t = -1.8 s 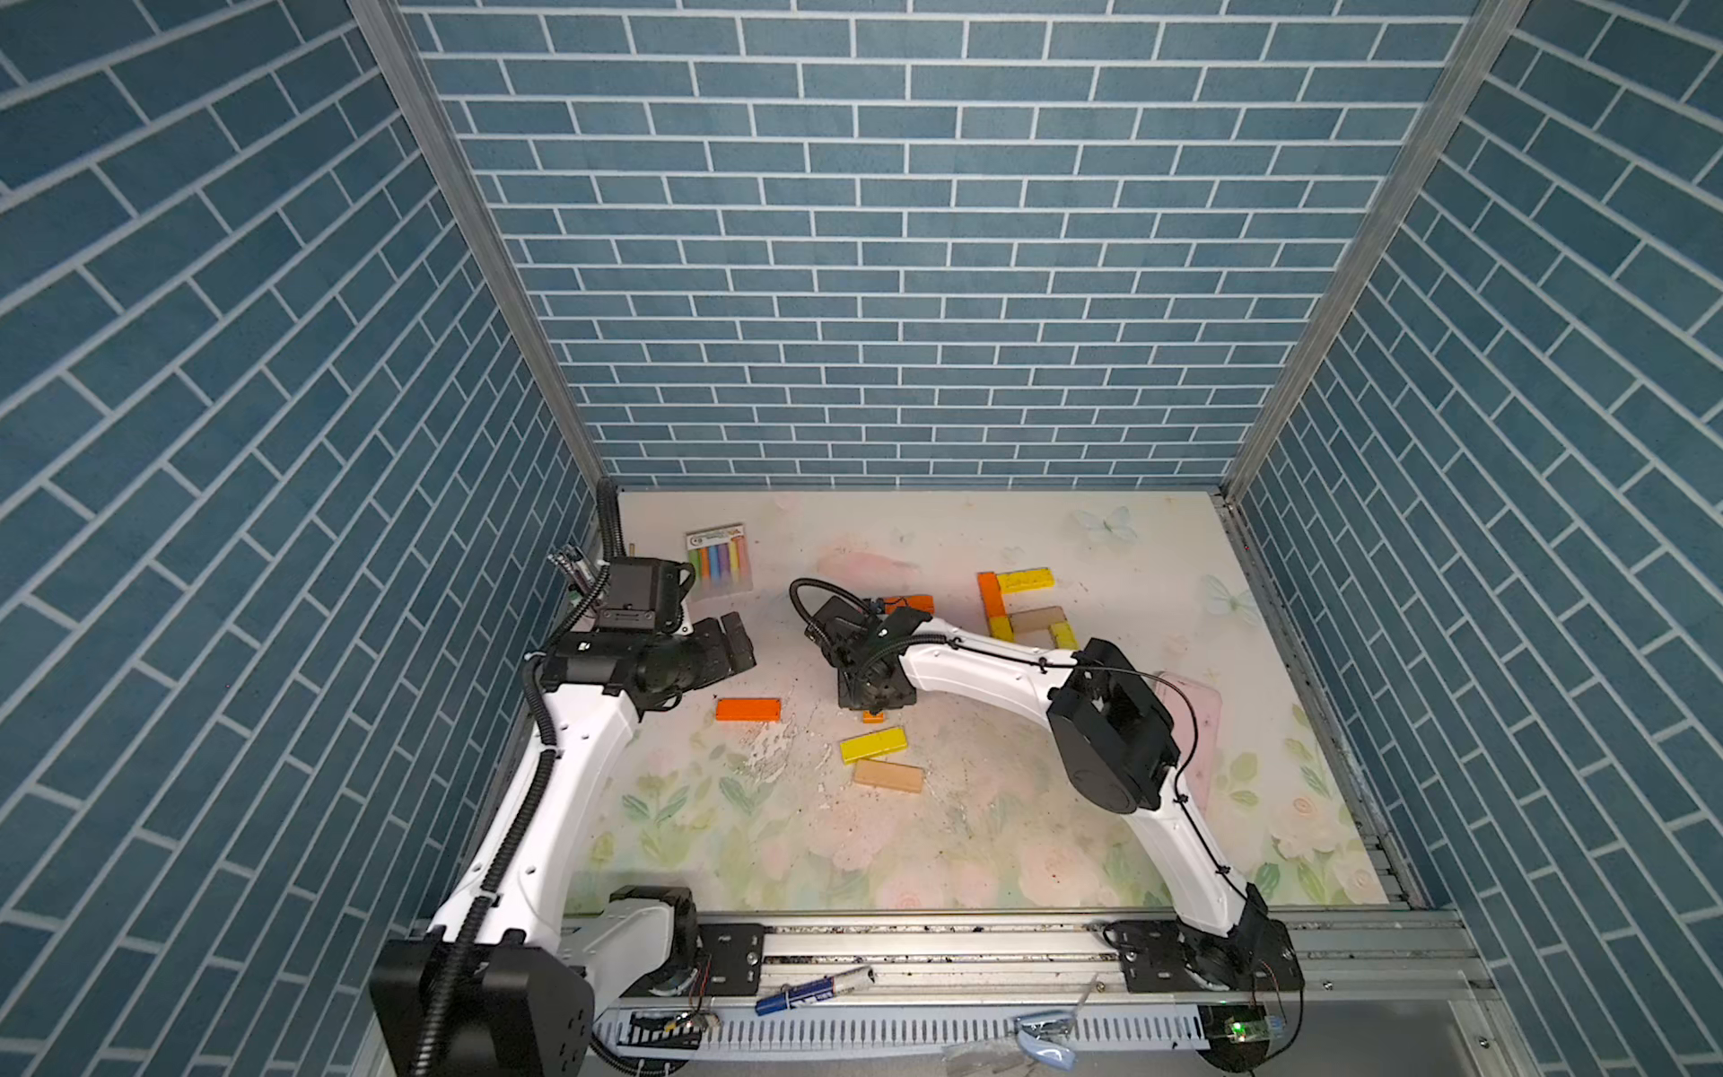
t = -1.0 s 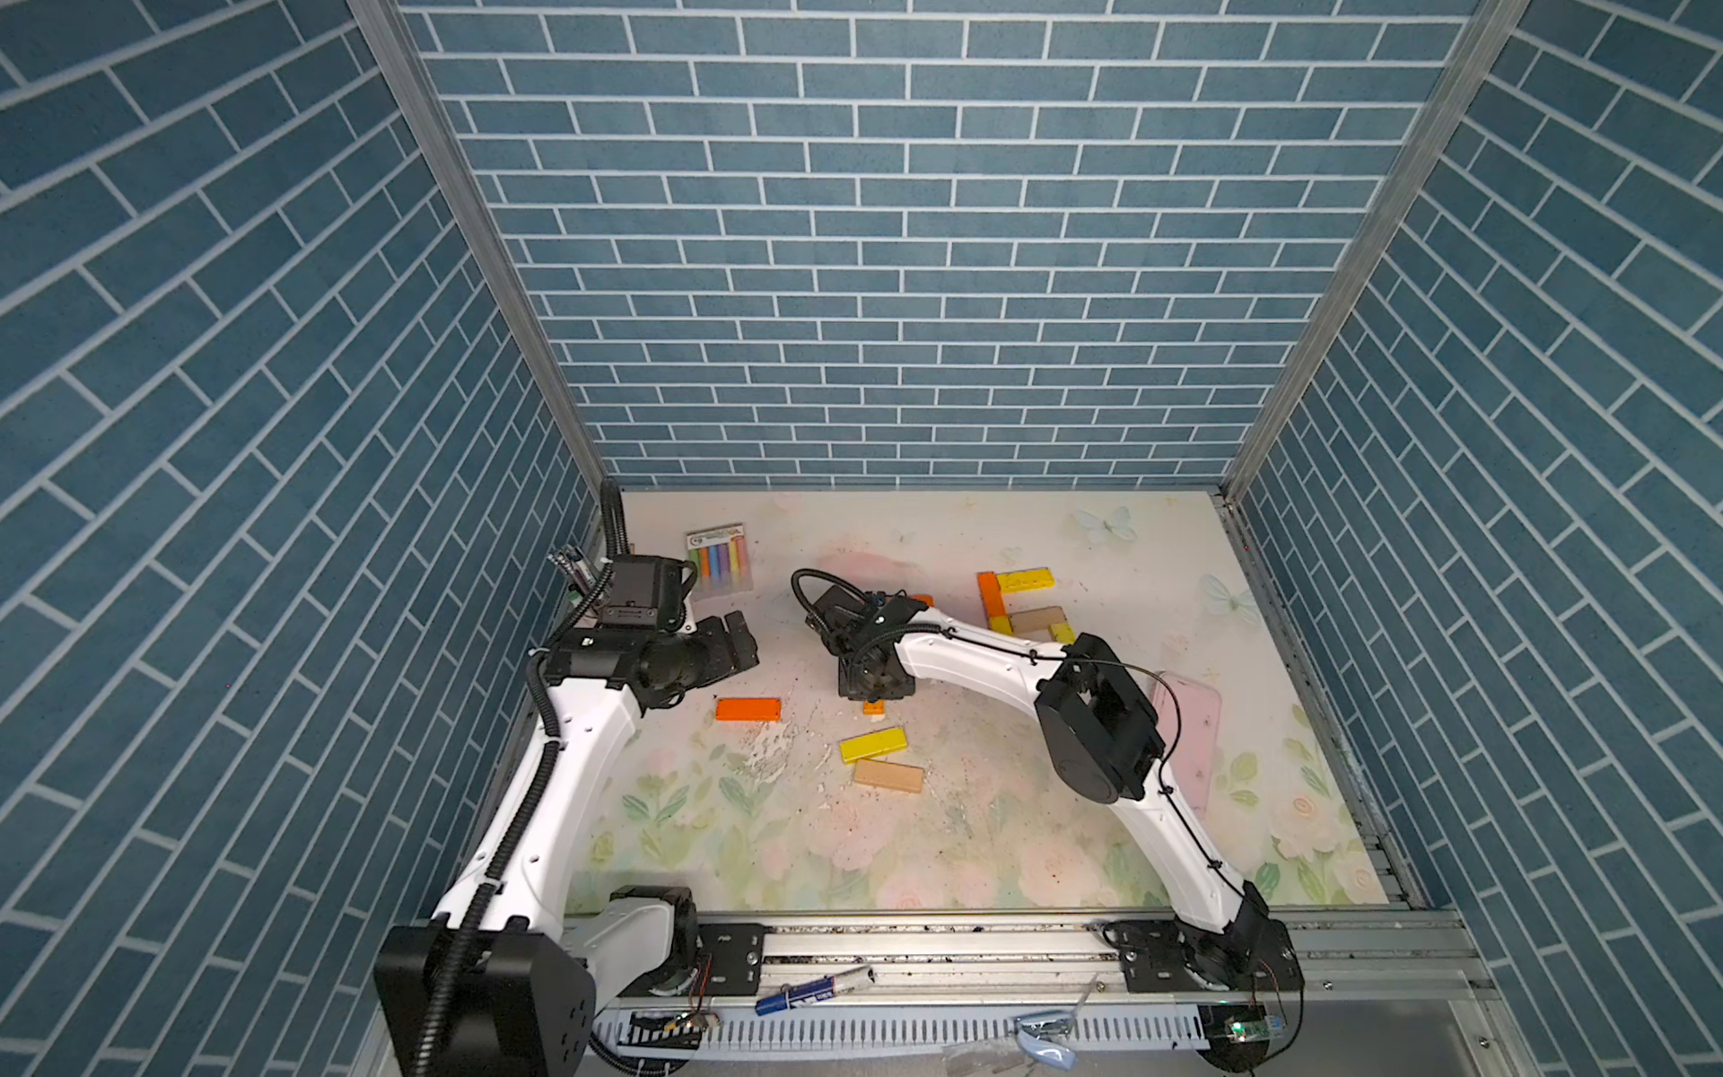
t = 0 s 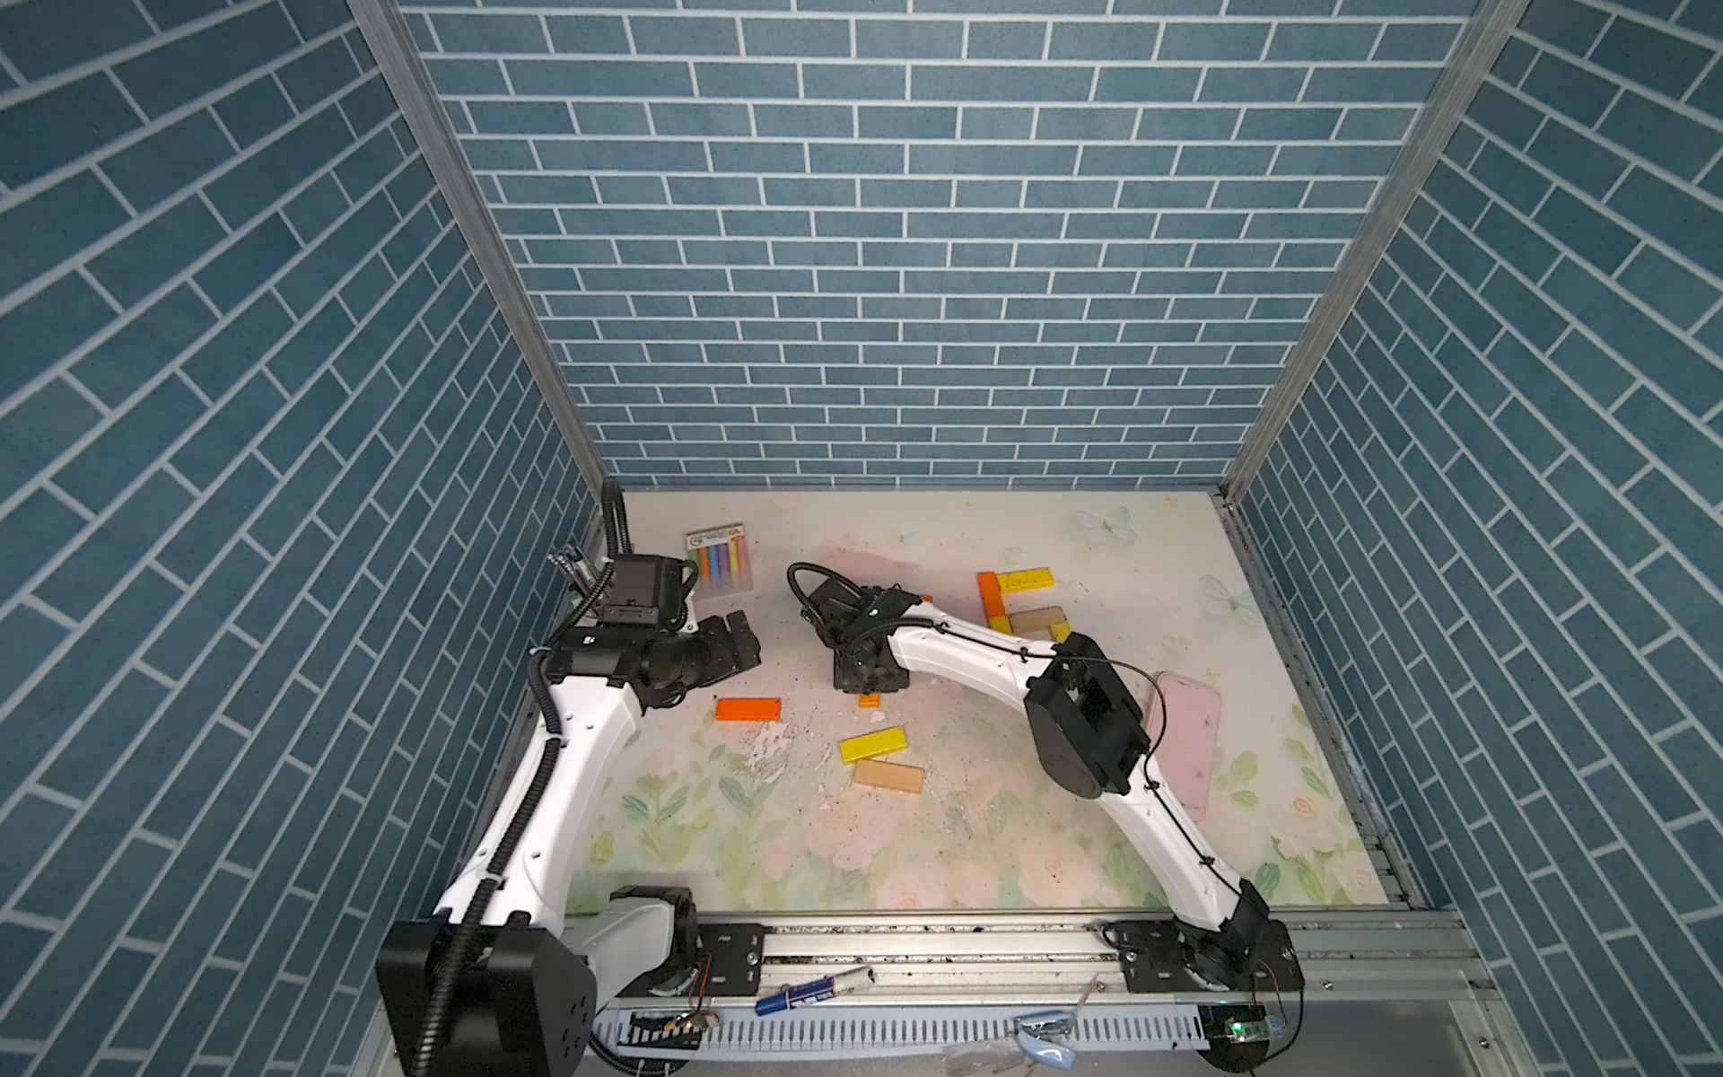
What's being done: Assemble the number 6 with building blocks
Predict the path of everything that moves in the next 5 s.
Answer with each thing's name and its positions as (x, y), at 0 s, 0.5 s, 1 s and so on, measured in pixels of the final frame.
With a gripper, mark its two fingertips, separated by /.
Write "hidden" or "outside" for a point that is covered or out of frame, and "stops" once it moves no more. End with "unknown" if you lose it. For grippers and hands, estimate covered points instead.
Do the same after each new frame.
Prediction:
robot's left gripper: (694, 673)/(757, 645) (694, 673)/(757, 645) (695, 673)/(758, 645) (689, 676)/(752, 647) (696, 680)/(757, 654) (717, 687)/(775, 664) stops
robot's right gripper: (858, 679)/(878, 679) (857, 676)/(877, 676) (856, 676)/(878, 676) (844, 663)/(886, 659) (904, 645)/(947, 638) (910, 718)/(946, 697) (894, 714)/(924, 684) (928, 605)/(940, 602) (957, 596)/(969, 595) (948, 600)/(959, 599) (942, 602)/(954, 600)

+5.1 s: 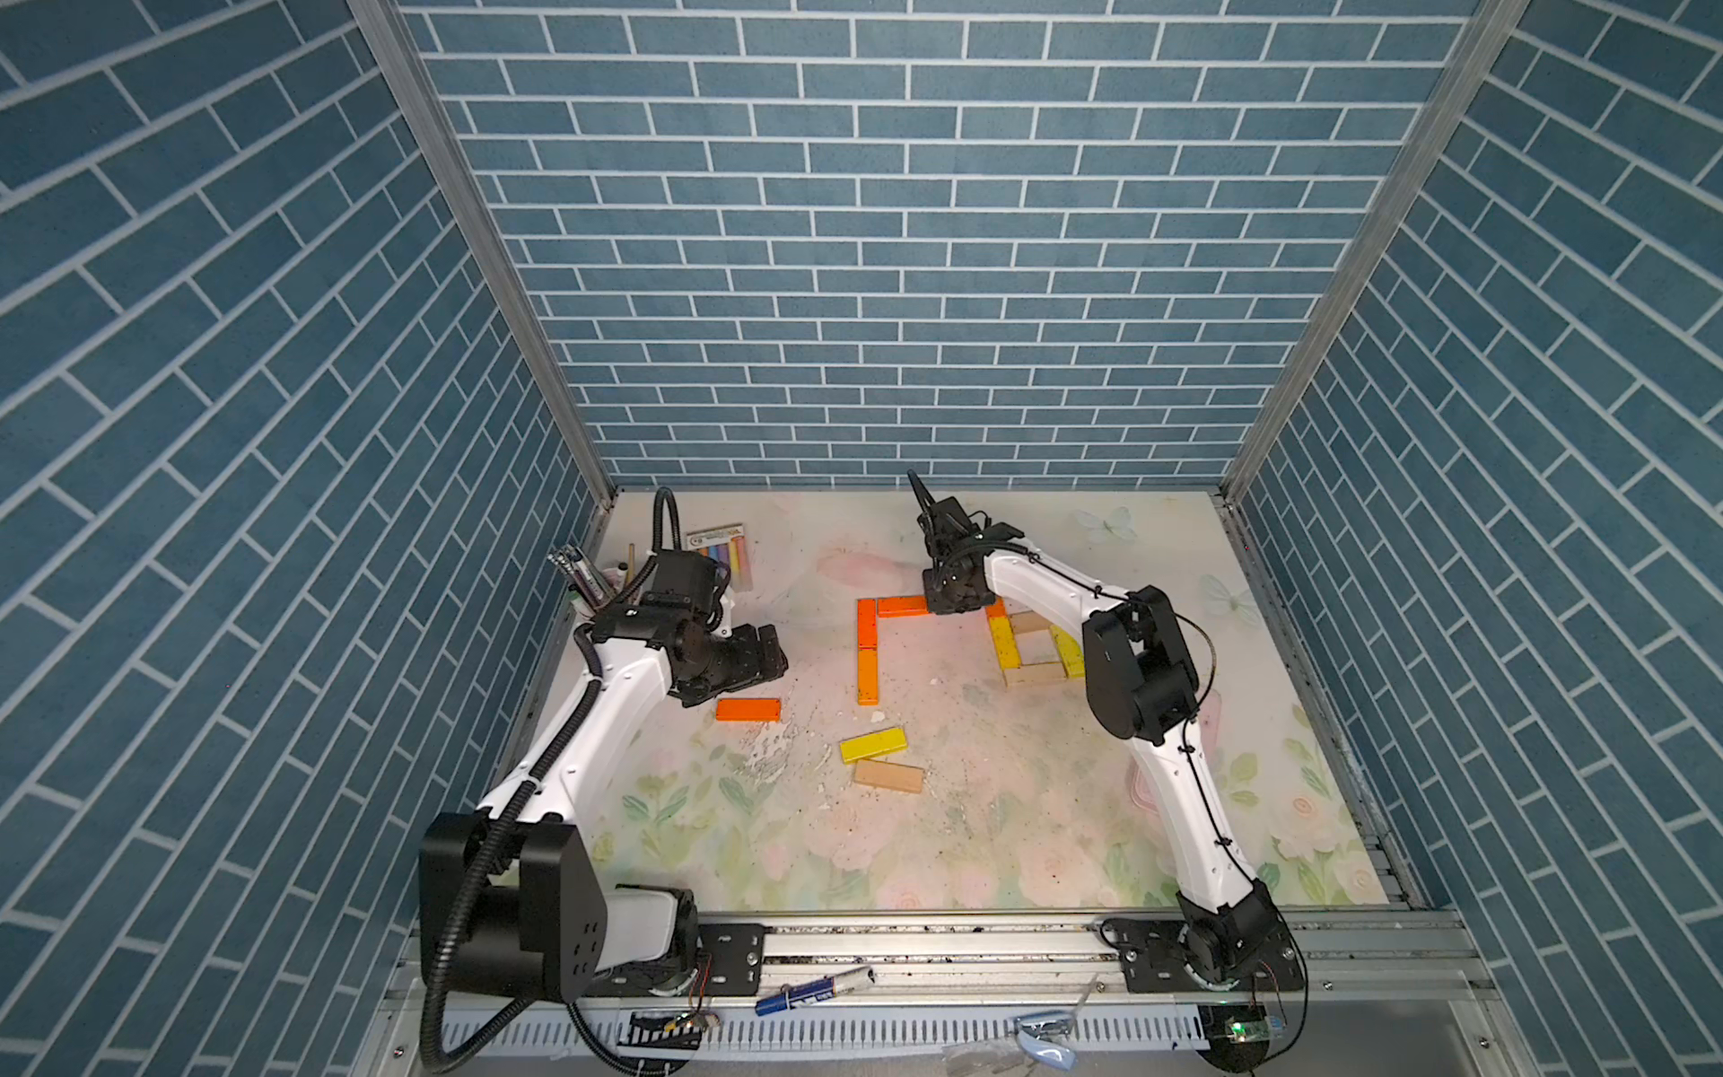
robot's right gripper: (940, 602)/(952, 600) (935, 606)/(951, 604) (933, 607)/(951, 605) (932, 607)/(951, 605) (931, 606)/(951, 605) (928, 577)/(948, 576) (911, 631)/(945, 617) (875, 712)/(895, 683) (880, 745)/(890, 713) stops

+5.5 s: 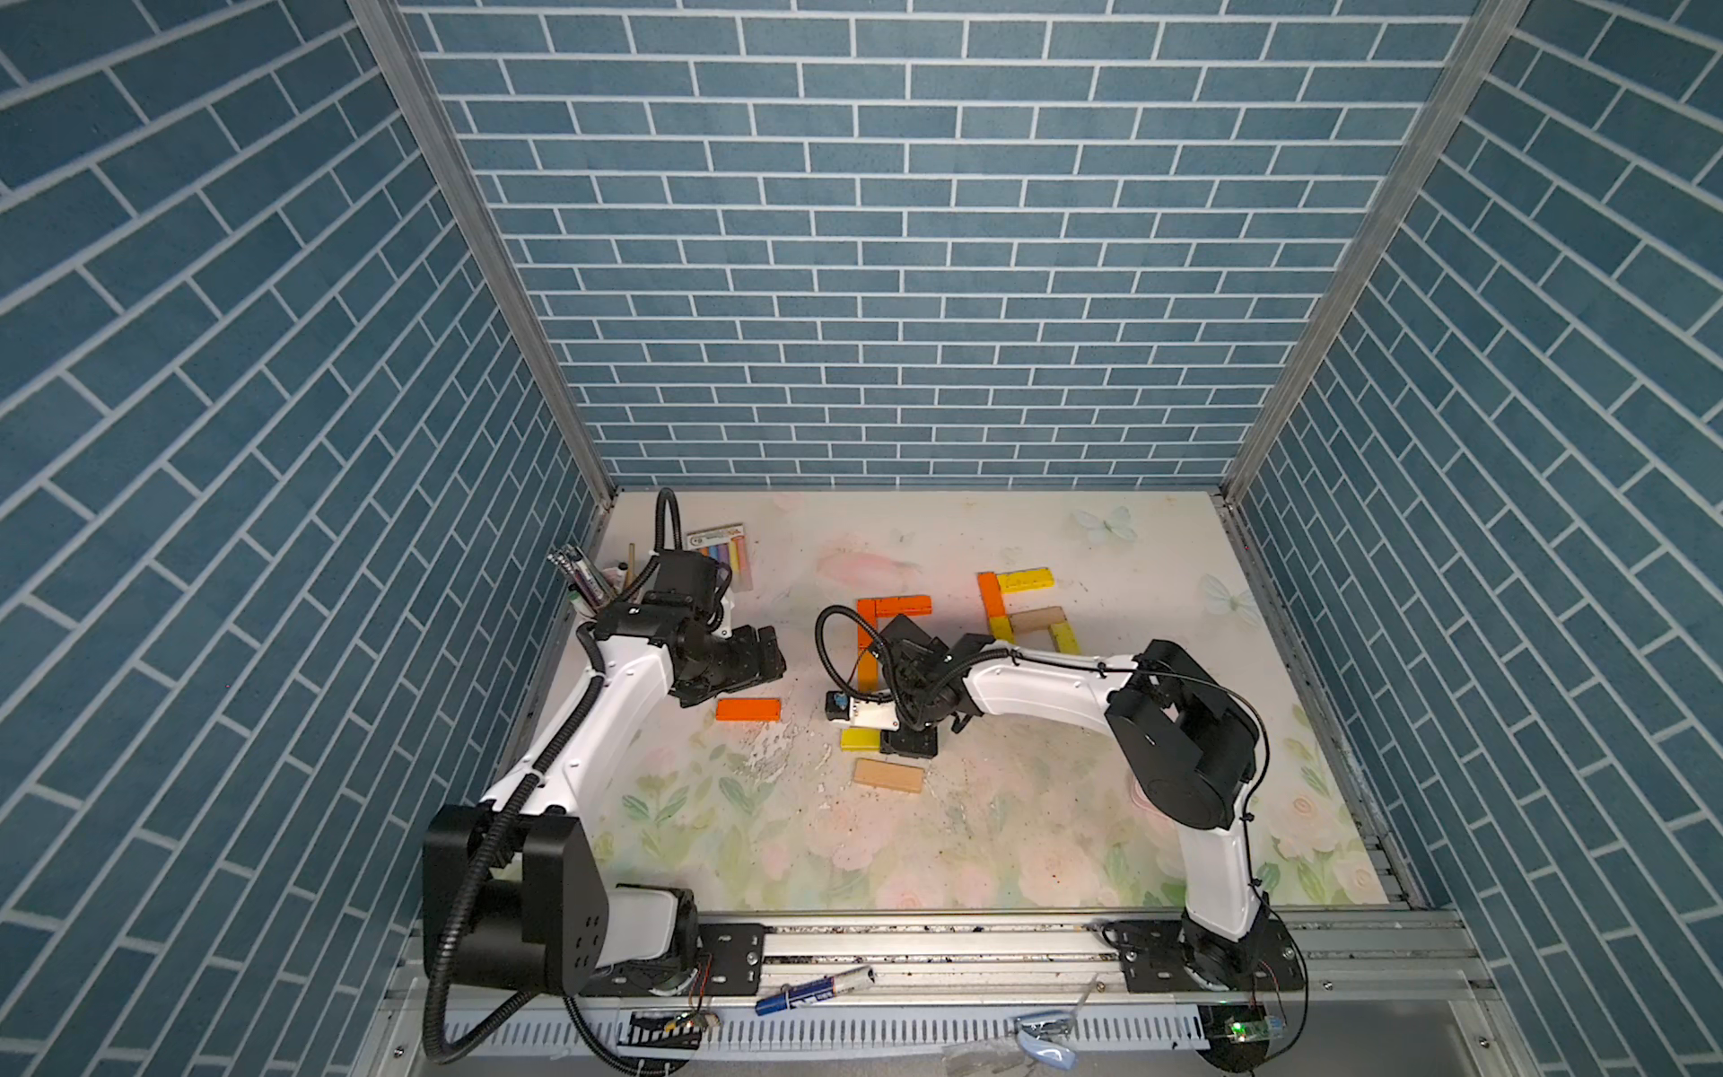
yellow block: (870, 740) (878, 714) (921, 660) stops
robot's left gripper: (725, 686)/(784, 667) (725, 686)/(784, 667) (725, 686)/(784, 667) (723, 688)/(783, 670) (722, 689)/(782, 670) (722, 689)/(782, 670) (743, 685)/(802, 669) (769, 628)/(829, 621) (767, 646)/(826, 640) stops
robot's right gripper: (884, 751)/(884, 732) (883, 721)/(883, 700) (929, 670)/(932, 651) (931, 686)/(934, 668) (922, 683)/(925, 659) (917, 673)/(926, 639) (936, 648)/(960, 628) (953, 656)/(971, 652) (934, 680)/(951, 676) (934, 692)/(956, 686) (930, 679)/(948, 675)

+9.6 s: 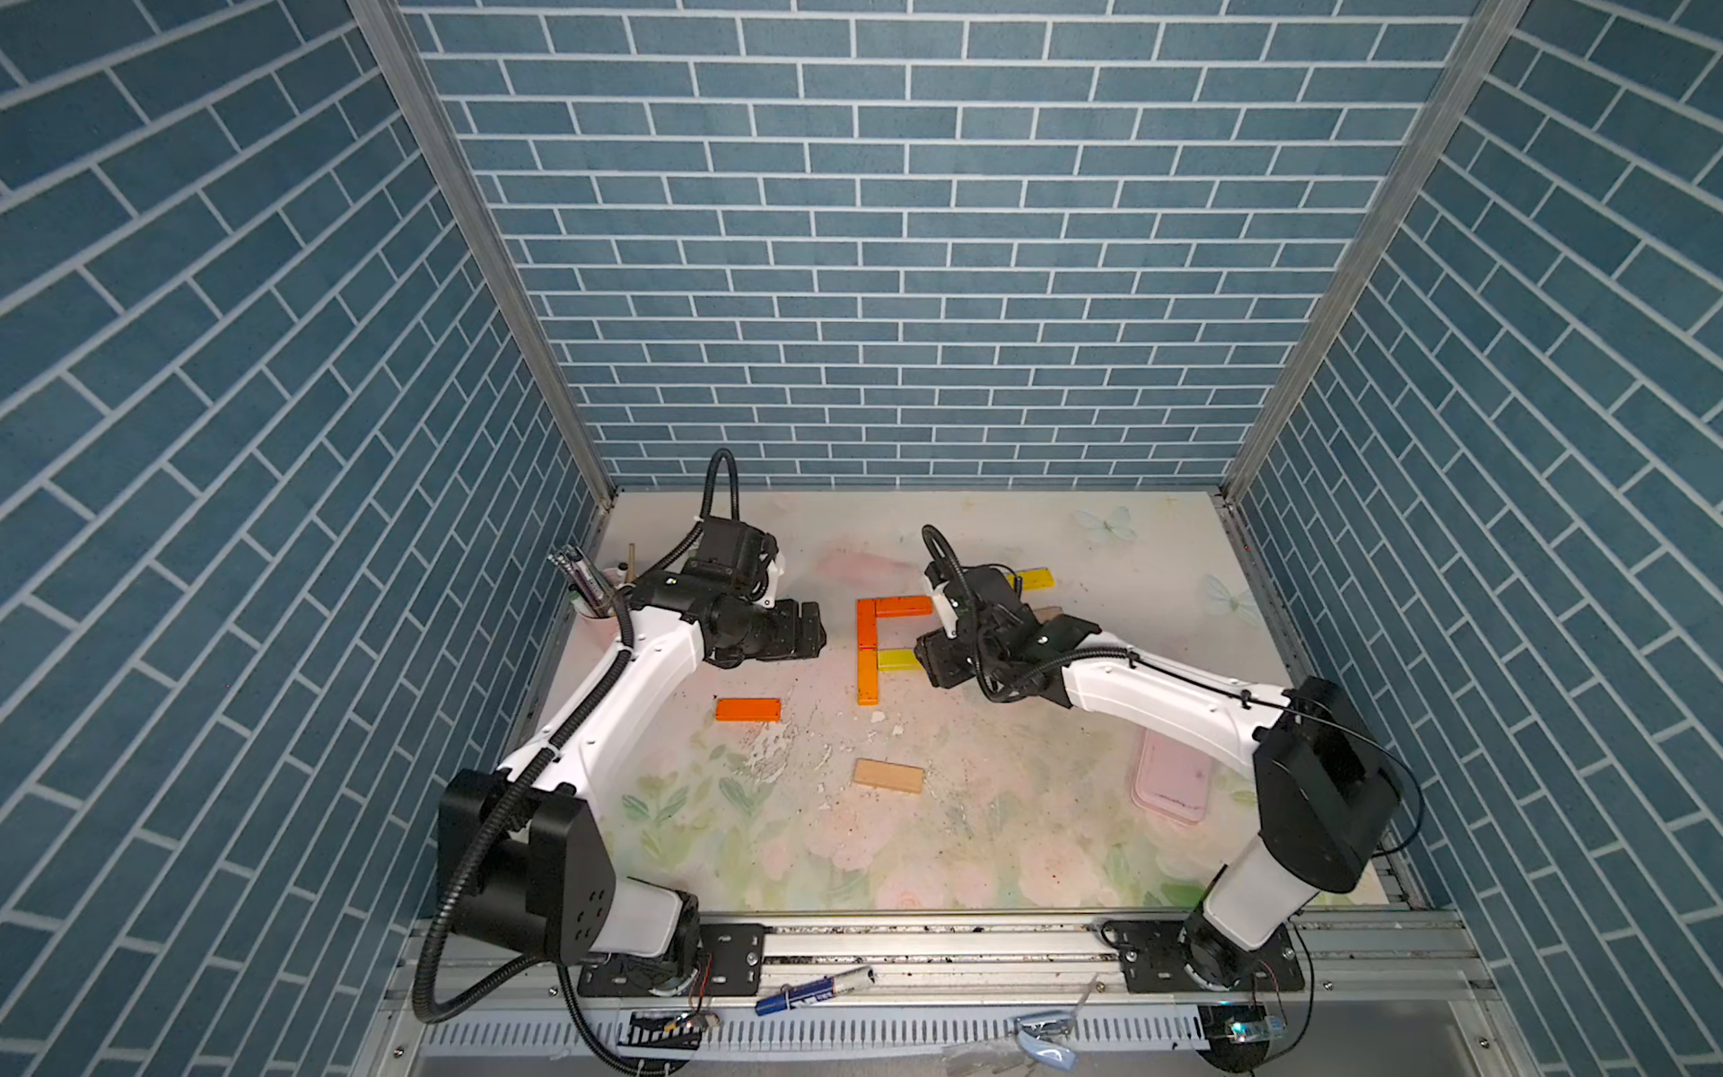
natural wood block: (888, 775) (888, 775) (888, 775) (888, 775) hidden hidden hidden (934, 723) stops
robot's right gripper: (915, 654)/(950, 638) (885, 751)/(907, 723) (870, 786)/(886, 754) (882, 795)/(889, 776) (898, 772)/(906, 753) (930, 707)/(947, 697) (928, 720)/(947, 716) stops

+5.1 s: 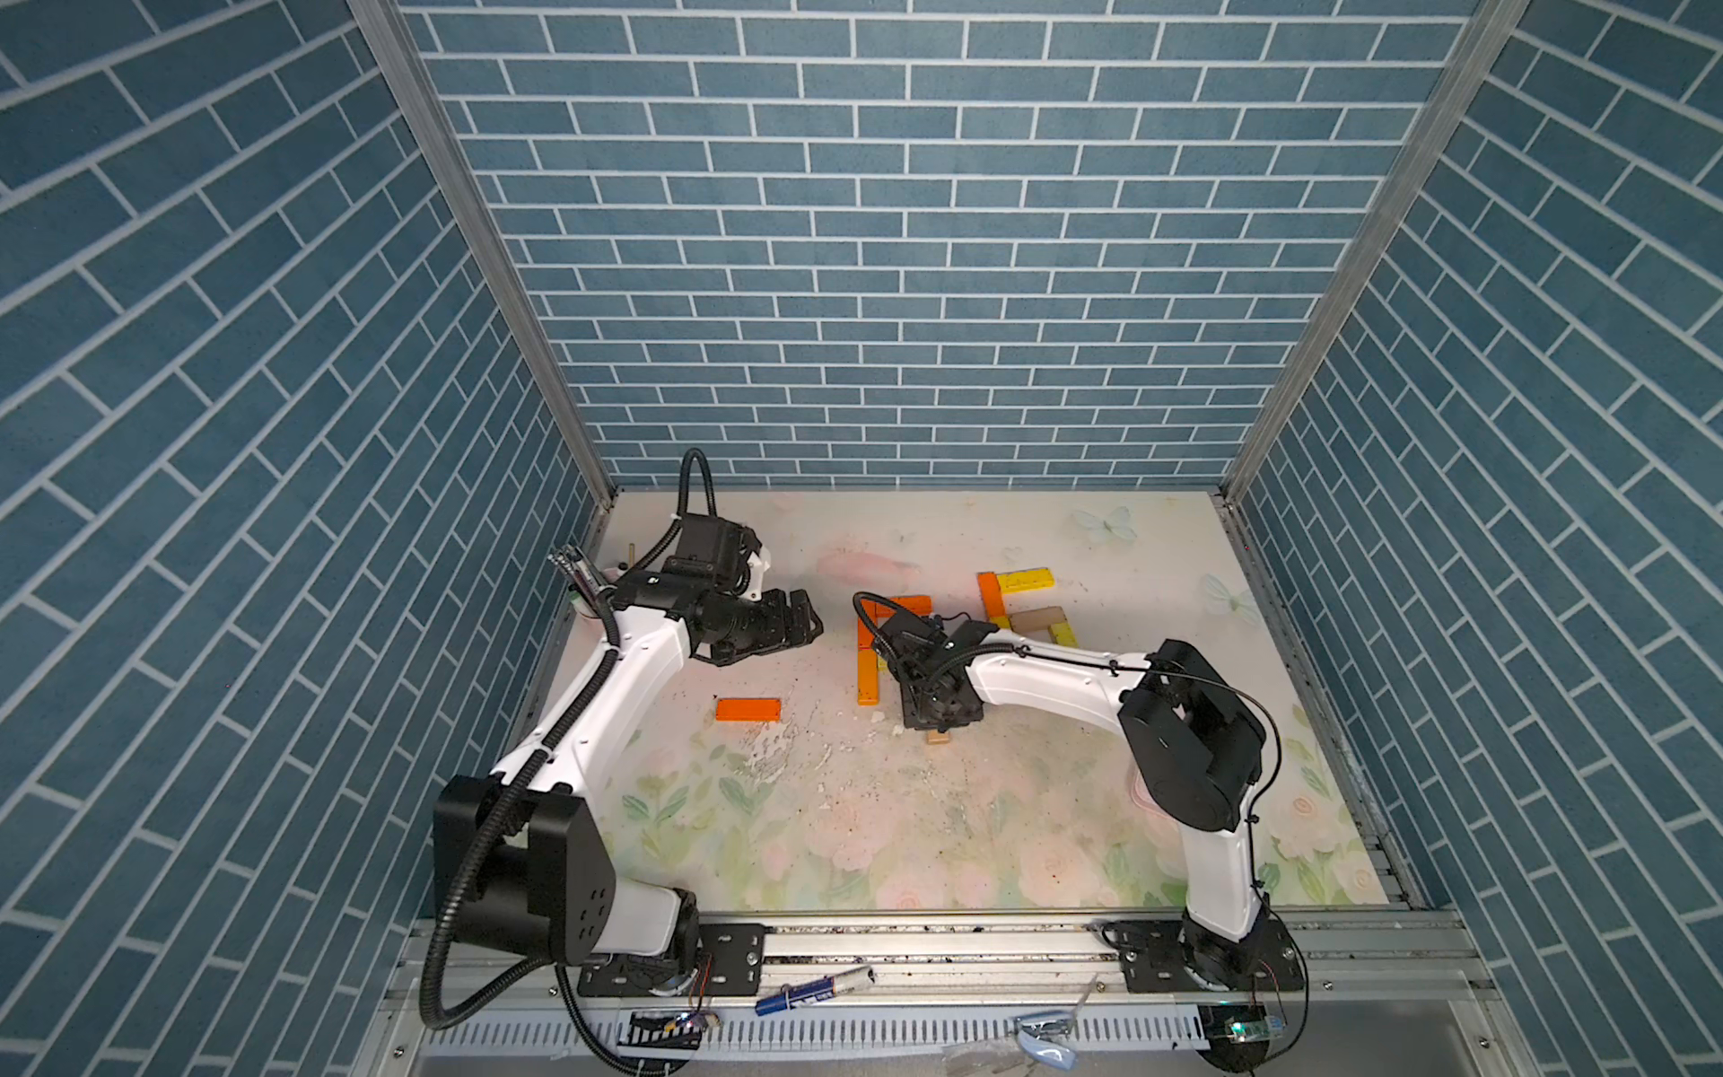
robot's right gripper: (925, 713)/(943, 712) (925, 709)/(942, 708) (923, 703)/(940, 702) (921, 700)/(939, 700) (921, 700)/(938, 699) (921, 699)/(938, 698) (921, 699)/(938, 698) (921, 697)/(939, 696) (921, 697)/(939, 696) (921, 697)/(939, 696) (914, 682)/(952, 675)

